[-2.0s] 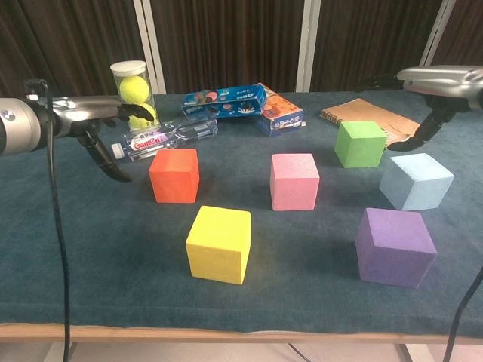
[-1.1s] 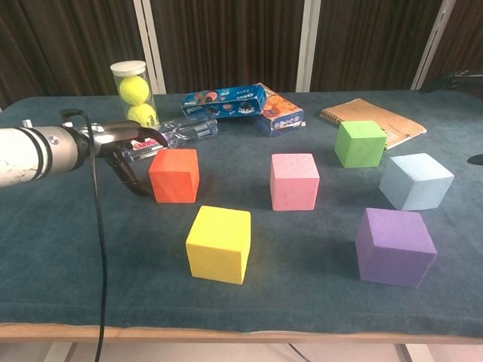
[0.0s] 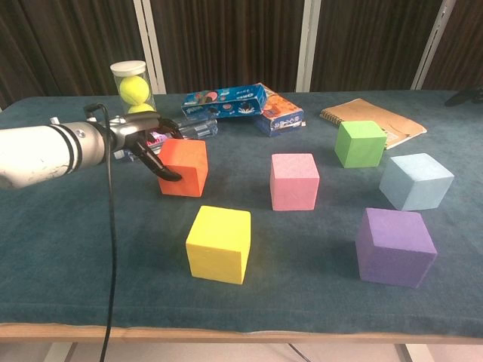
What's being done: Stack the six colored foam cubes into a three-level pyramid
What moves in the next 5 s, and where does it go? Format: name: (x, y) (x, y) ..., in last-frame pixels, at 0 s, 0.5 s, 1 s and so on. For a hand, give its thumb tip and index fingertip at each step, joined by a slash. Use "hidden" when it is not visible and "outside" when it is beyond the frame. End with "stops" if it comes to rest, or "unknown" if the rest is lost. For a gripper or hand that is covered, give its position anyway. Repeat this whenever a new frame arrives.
orange foam cube: (183, 167) (217, 177) (237, 176) (249, 177) (257, 180) (265, 186) (262, 189) stops
pink foam cube: (294, 182) (294, 182) (294, 182) (297, 182) (303, 184) (308, 184) stops
left robot hand: (180, 178)/(183, 141) (219, 188)/(211, 151) (242, 183)/(227, 149) (253, 185)/(239, 151) (263, 188)/(248, 155) (265, 193)/(249, 161) (249, 204)/(248, 161) (246, 200)/(247, 158) (207, 179)/(215, 132) (134, 161)/(152, 106) outside
right robot hand: (481, 170)/(446, 104) (481, 172)/(454, 105) (481, 173)/(462, 106) (481, 173)/(466, 105) outside outside outside outside (481, 146)/(443, 78) (426, 153)/(385, 94) (333, 171)/(303, 121)

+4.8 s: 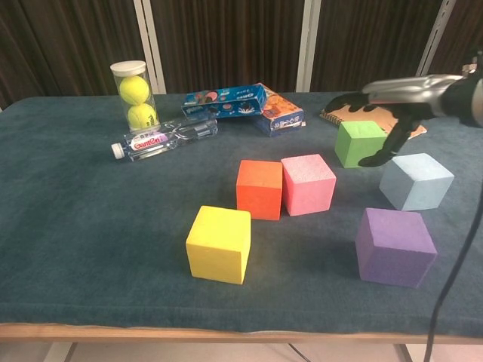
orange foam cube: (260, 189) (260, 189) (260, 189) (253, 185) (241, 183) stops
pink foam cube: (308, 184) (308, 184) (308, 184) (307, 184) (306, 184) (306, 184) (306, 184) (306, 184) (306, 184) (302, 176) (297, 169)
right robot hand: (360, 164)/(325, 112) (292, 183)/(270, 136) (279, 192)/(263, 154) (267, 192)/(254, 157) (254, 190)/(241, 156) (249, 192)/(232, 152) (266, 175)/(244, 124) (331, 181)/(300, 134) (322, 193)/(295, 152) (312, 184)/(294, 146) (302, 176)/(292, 141)

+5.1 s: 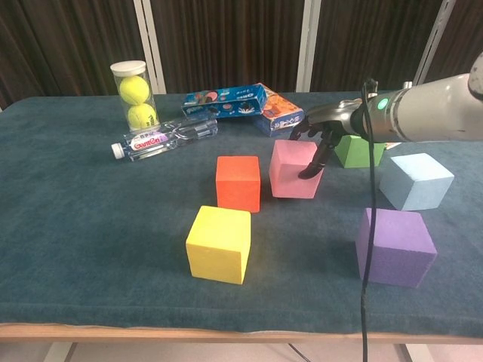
pink foam cube: (296, 169) (292, 181) (289, 182) (282, 182) stops
light blue foam cube: (416, 182) (416, 182) (416, 182) (416, 182) (416, 182) (416, 182) (416, 182) (416, 182) (416, 182) (407, 173) (359, 161)
right robot hand: (300, 176)/(291, 140) (295, 187)/(286, 152) (291, 189)/(282, 154) (283, 189)/(274, 155) (282, 189)/(270, 152) (298, 182)/(280, 138) (376, 181)/(344, 132) (432, 190)/(392, 142) (434, 191)/(404, 153) (422, 178)/(402, 146) (371, 165)/(358, 134)

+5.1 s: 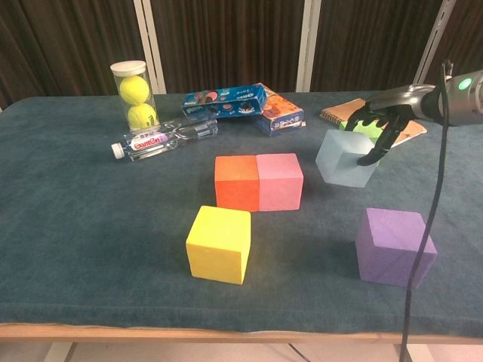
light blue foam cube: (347, 158) (343, 176) (333, 176) (328, 179) (327, 178) (327, 178) (327, 178) (327, 178) (327, 178) (322, 179) (317, 179)
right robot hand: (358, 162)/(347, 132) (353, 179)/(340, 149) (340, 179)/(329, 150) (334, 183)/(324, 152) (344, 177)/(324, 138) (377, 166)/(350, 129) (410, 168)/(387, 156) (383, 184)/(360, 173) (368, 189)/(350, 169) (360, 190)/(343, 168) (357, 191)/(339, 170)

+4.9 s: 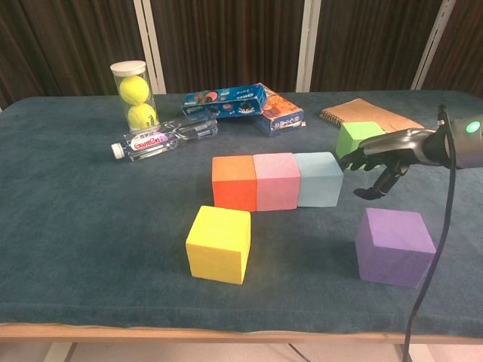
green foam cube: (361, 145) (361, 145) (361, 145) (361, 145) (361, 145) (361, 145) (363, 142) (350, 113) (302, 108) (280, 121) (279, 136)
right robot hand: (355, 192)/(338, 169) (368, 189)/(345, 176) (414, 170)/(383, 139) (432, 145)/(403, 110) (411, 140)/(388, 103) (378, 149)/(361, 116) (373, 147)/(363, 119) (362, 119)/(354, 86) (313, 113)/(306, 77) (289, 126)/(280, 90) (286, 140)/(276, 105)

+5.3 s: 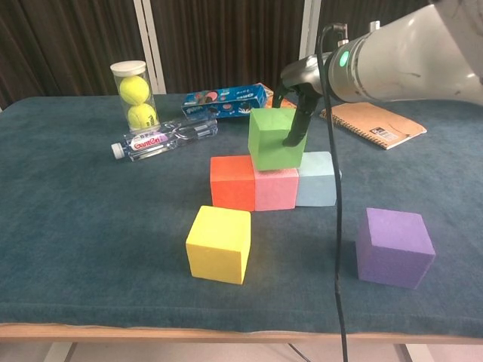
green foam cube: (278, 139) (272, 144) (269, 145) (266, 146) (262, 148) stops
purple foam cube: (394, 248) (394, 248) (394, 248) (394, 248) (394, 248) (394, 248) (394, 248) (394, 248) (394, 248) (394, 244) (394, 238)
right robot hand: (284, 143)/(275, 109) (277, 149)/(270, 114) (274, 151)/(267, 115) (270, 151)/(264, 115) (268, 154)/(260, 116) (276, 148)/(261, 100) (334, 153)/(306, 95) (418, 210)/(374, 145) (436, 255)/(386, 189) (425, 259)/(386, 199) (422, 256)/(393, 202)

